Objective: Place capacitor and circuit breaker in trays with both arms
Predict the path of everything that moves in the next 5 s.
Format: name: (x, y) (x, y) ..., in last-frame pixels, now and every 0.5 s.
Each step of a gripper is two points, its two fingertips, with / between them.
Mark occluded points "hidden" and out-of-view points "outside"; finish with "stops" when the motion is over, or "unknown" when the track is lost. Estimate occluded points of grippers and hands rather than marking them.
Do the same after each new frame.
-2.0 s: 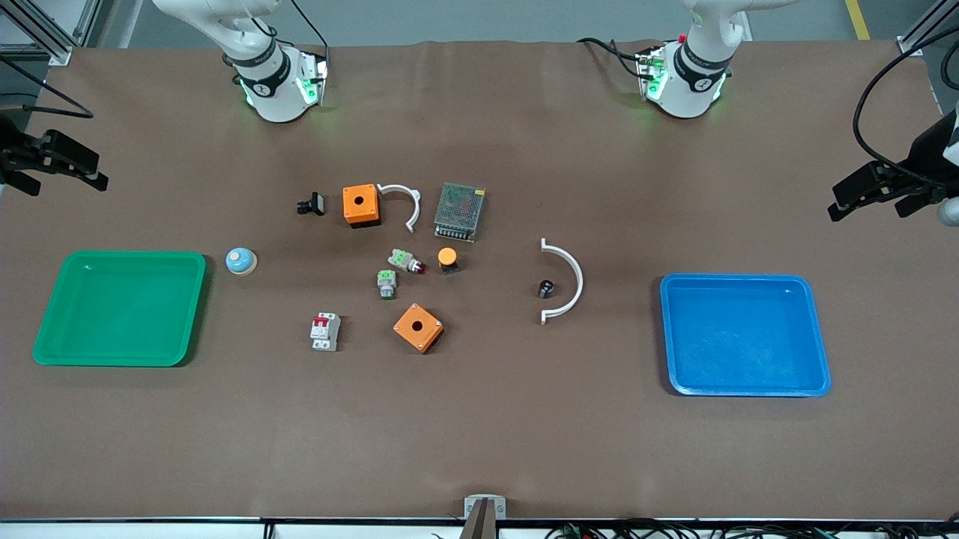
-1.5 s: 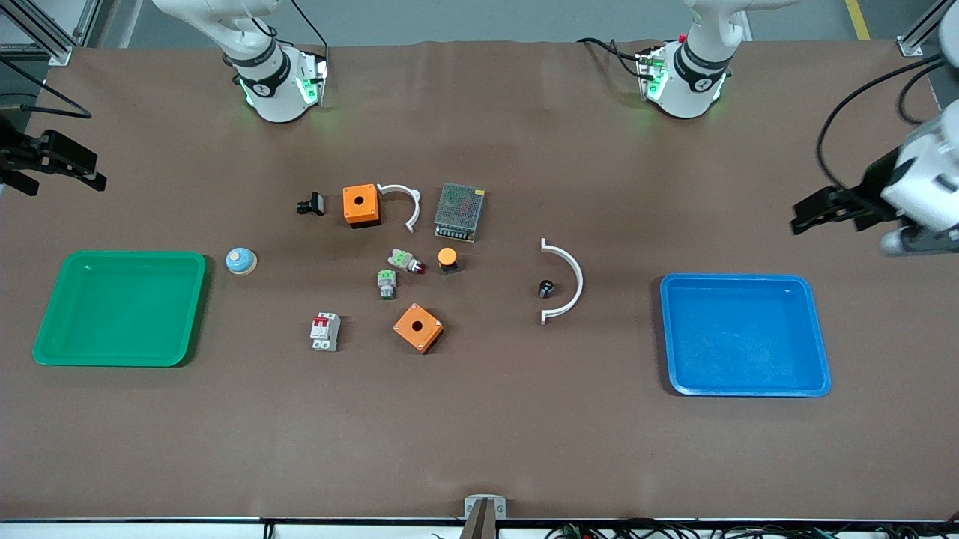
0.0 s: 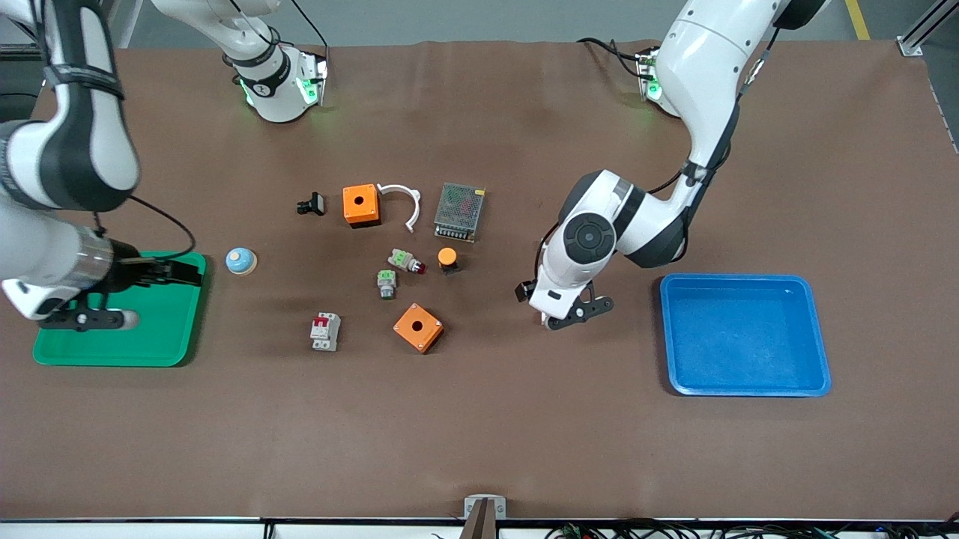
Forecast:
white and red circuit breaker: (325, 331) (325, 331) (325, 331) (325, 331) (309, 333) (292, 336) (246, 328) (178, 312) (122, 298) (132, 297) (132, 299)
small black capacitor: hidden hidden hidden hidden hidden (656, 304) (675, 310) (708, 321) (736, 331) stops
robot's left gripper: (529, 296)/(568, 282) (526, 292)/(562, 280) (528, 292)/(558, 282) (537, 290)/(550, 286) (545, 298)/(559, 293) (617, 302)/(632, 297) (702, 311)/(718, 308) (737, 324)/(752, 321) (730, 333)/(744, 331) (730, 333)/(745, 330) (735, 335)/(776, 329)
robot's right gripper: (151, 281)/(198, 281) (251, 294)/(295, 297) (300, 315)/(341, 318) (304, 328)/(343, 329) (310, 332)/(341, 332) (308, 336)/(324, 337) (198, 334)/(216, 335) (111, 308)/(128, 308) (114, 300)/(130, 300) (123, 299)/(139, 299) (126, 300)/(141, 300)

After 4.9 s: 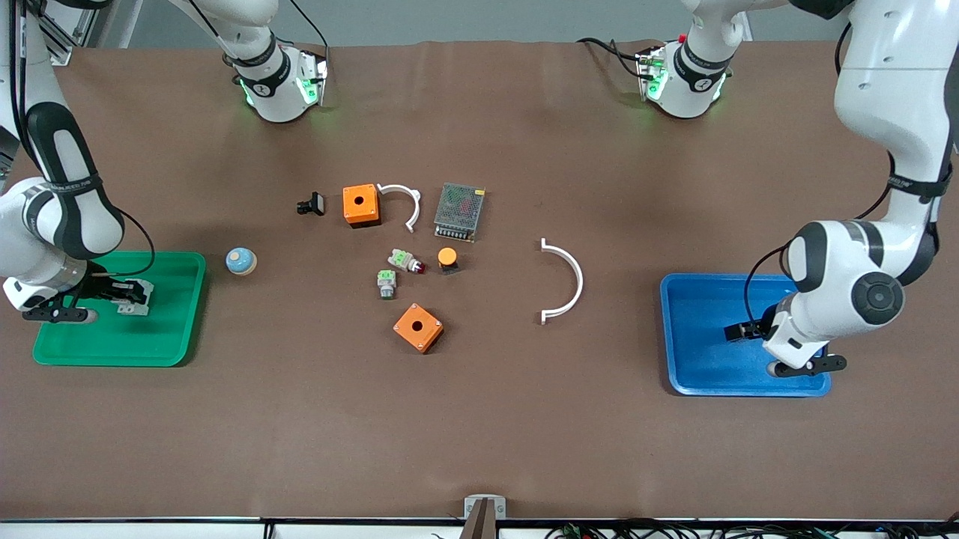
robot's left gripper: (732, 337)/(770, 331) (772, 301)/(819, 297) (801, 232)/(854, 230) (844, 203)/(904, 201) (871, 196)/(937, 194) (883, 198)/(950, 196) stops
robot's right gripper: (126, 300)/(141, 300) (109, 305)/(140, 306) (93, 313)/(136, 311) (123, 290)/(170, 290) (90, 248)/(143, 246) (81, 243)/(136, 241) (66, 246)/(124, 244) (65, 235)/(123, 233) (50, 209)/(111, 206) (32, 192)/(95, 190) (33, 192)/(95, 191)

